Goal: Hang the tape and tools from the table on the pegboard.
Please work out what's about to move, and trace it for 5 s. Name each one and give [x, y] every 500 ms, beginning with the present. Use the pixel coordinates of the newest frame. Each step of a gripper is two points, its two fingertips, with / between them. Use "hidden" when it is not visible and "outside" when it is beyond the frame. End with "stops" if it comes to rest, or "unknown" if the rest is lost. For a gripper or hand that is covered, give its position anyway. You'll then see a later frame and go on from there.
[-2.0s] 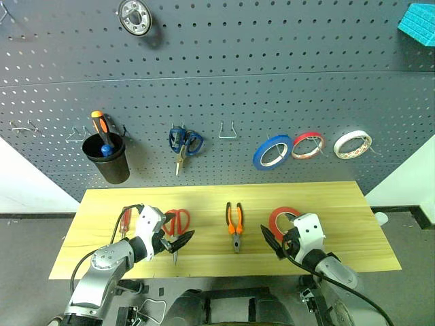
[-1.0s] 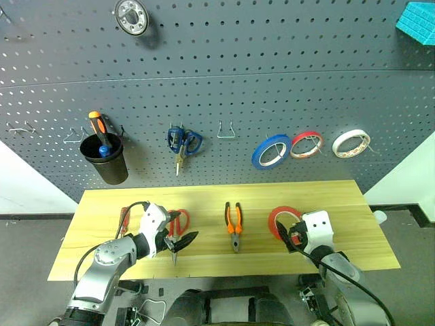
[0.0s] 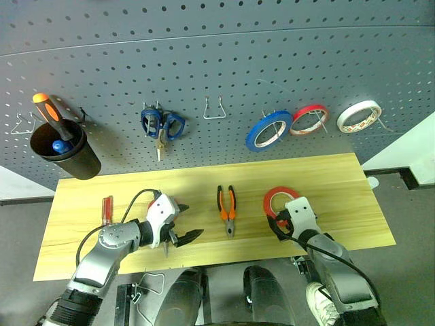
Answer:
large red tape roll: [283, 206] [283, 205] [285, 200] [287, 200] [286, 202] [286, 202] [286, 202] [283, 205] [280, 208] [315, 190] [349, 171]
left gripper: [190, 206]/[204, 230] [191, 211]/[205, 234] [193, 220]/[209, 245] [192, 223]/[207, 247] [189, 223]/[205, 248] [189, 225]/[204, 250] [188, 226]/[203, 251] [187, 226]/[202, 251] [187, 226]/[202, 251] [185, 222]/[200, 246] [184, 217]/[199, 241]
right gripper: [266, 215]/[293, 206] [252, 219]/[279, 209] [249, 211]/[275, 202] [251, 213]/[277, 202] [247, 213]/[274, 202] [245, 206]/[270, 195] [253, 213]/[277, 205] [260, 215]/[273, 210] [264, 217]/[270, 214] [292, 196]/[301, 194] [320, 175]/[332, 174]

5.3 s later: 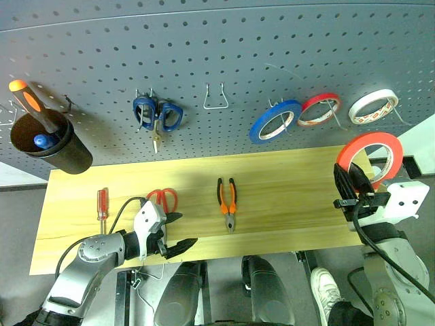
large red tape roll: [370, 160] [370, 152] [360, 137] [343, 120] [338, 123] [325, 122] [322, 120] [322, 117] [320, 117] [319, 117] [325, 113]
left gripper: [183, 215]/[198, 238] [189, 196]/[201, 226] [196, 176]/[207, 209] [203, 163]/[215, 196] [209, 165]/[220, 198] [209, 164]/[221, 197] [207, 167]/[219, 200] [191, 188]/[203, 218] [171, 206]/[186, 230] [159, 218]/[175, 241] [156, 225]/[172, 249]
right gripper: [336, 163]/[350, 162] [335, 158]/[351, 156] [326, 147]/[342, 143] [311, 133]/[326, 129] [307, 133]/[321, 129] [297, 132]/[310, 128] [283, 134]/[308, 128] [264, 156]/[293, 147] [226, 180]/[255, 171] [207, 196]/[241, 191] [216, 202]/[250, 195]

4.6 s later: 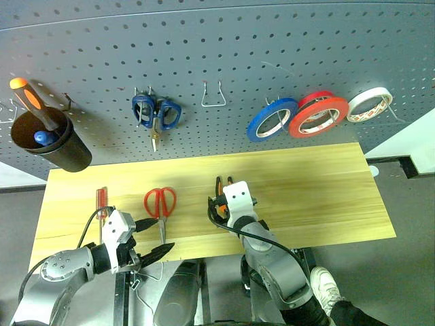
large red tape roll: [318, 117] [326, 112] [329, 108] [330, 107] [331, 107] [331, 107] [335, 107] [331, 107] [328, 109] [325, 113] [319, 115]
orange and black pliers: [226, 203] [226, 200] [227, 198] [227, 197] [227, 197] [224, 195] [223, 188] [235, 190] [240, 175] [238, 137] [234, 85]
left gripper: [159, 219]/[175, 243] [156, 226]/[172, 250] [155, 232]/[171, 257] [156, 234]/[172, 259] [156, 233]/[172, 258] [157, 231]/[174, 256] [162, 222]/[179, 247] [164, 205]/[179, 231] [151, 183]/[167, 210] [147, 165]/[165, 192] [145, 154]/[164, 181]
right gripper: [209, 197]/[245, 194] [215, 203]/[249, 195] [213, 201]/[246, 194] [215, 190]/[247, 183] [215, 198]/[241, 192] [218, 200]/[232, 196] [219, 197]/[232, 193] [227, 199]/[245, 188] [232, 188]/[253, 173] [228, 159]/[252, 141] [220, 109]/[250, 92]

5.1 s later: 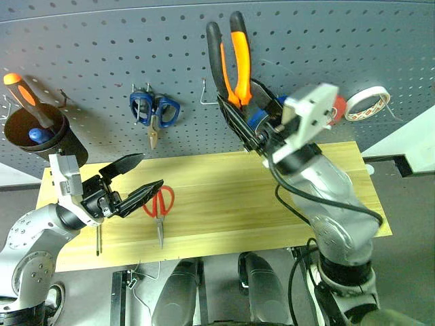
large red tape roll: [317, 114] [318, 115] [315, 114] [312, 114] [313, 114] [317, 114] [318, 114] [315, 115] [323, 117] stops
orange and black pliers: [233, 71] [207, 49] [205, 40] [197, 44] [201, 53] [208, 70] [213, 84] [214, 84] [225, 84] stops
left gripper: [145, 153]/[164, 180] [147, 159]/[166, 185] [149, 157]/[167, 182] [150, 151]/[168, 176] [149, 153]/[168, 178] [150, 154]/[169, 179] [150, 166]/[169, 191] [137, 186]/[156, 206] [131, 205]/[159, 213] [137, 209]/[170, 213] [140, 207]/[173, 210]
right gripper: [218, 94]/[249, 79] [192, 70]/[225, 54] [187, 52]/[222, 41] [181, 54]/[214, 43] [184, 64]/[216, 54] [187, 82]/[223, 70] [201, 133]/[234, 115] [221, 209]/[245, 185] [218, 235]/[237, 202] [226, 234]/[245, 201] [230, 238]/[247, 204]

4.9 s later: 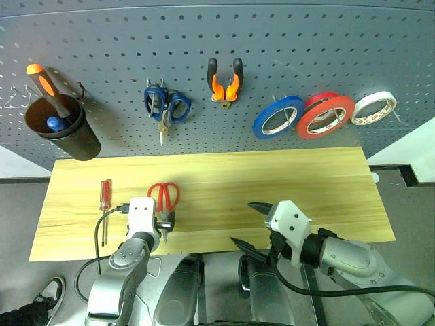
red-handled scissors: [164, 204] [164, 204] [165, 204] [166, 203] [168, 202] [170, 202] [179, 196] [196, 187] [204, 178] [209, 167] [191, 146]
left gripper: [139, 207]/[173, 210] [143, 209]/[174, 211] [149, 208]/[179, 209] [153, 209]/[179, 209] [163, 213]/[171, 214] [166, 214]/[170, 215] [173, 208]/[178, 210] [185, 200]/[190, 201] [188, 189]/[193, 192] [188, 176]/[193, 179] [168, 158]/[173, 161]
right gripper: [230, 237]/[247, 204] [230, 239]/[247, 205] [229, 238]/[246, 204] [229, 237]/[247, 204] [230, 236]/[247, 203] [229, 235]/[247, 201] [230, 233]/[248, 200] [235, 230]/[253, 195] [243, 218]/[262, 182] [257, 208]/[278, 170] [261, 204]/[280, 167]

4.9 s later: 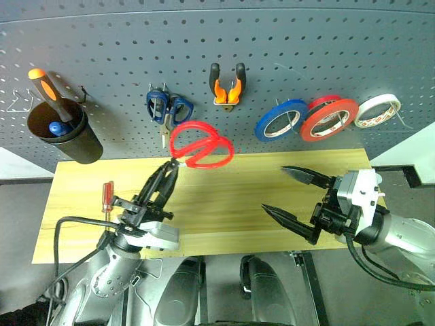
large red tape roll: [329, 120] [327, 121] [323, 122] [322, 122] [320, 123] [321, 124] [321, 124] [322, 124] [323, 125] [325, 123] [327, 115]
red-handled scissors: [196, 149] [172, 135] [150, 128] [146, 125] [160, 130] [162, 131] [164, 127] [166, 124] [172, 121] [171, 119] [164, 115]
left gripper: [172, 160]/[177, 162] [151, 152]/[156, 154] [131, 146]/[137, 148] [128, 143]/[134, 145] [143, 148]/[148, 149] [145, 148]/[150, 150] [148, 143]/[153, 145] [124, 150]/[136, 151] [66, 176]/[94, 175] [59, 188]/[93, 186] [74, 196]/[105, 195]
right gripper: [262, 204]/[281, 167] [260, 203]/[277, 166] [259, 201]/[275, 163] [262, 193]/[278, 151] [260, 195]/[277, 154] [260, 195]/[277, 155] [258, 196]/[276, 154] [258, 198]/[276, 158] [259, 202]/[277, 163] [261, 207]/[277, 167] [265, 213]/[277, 170]

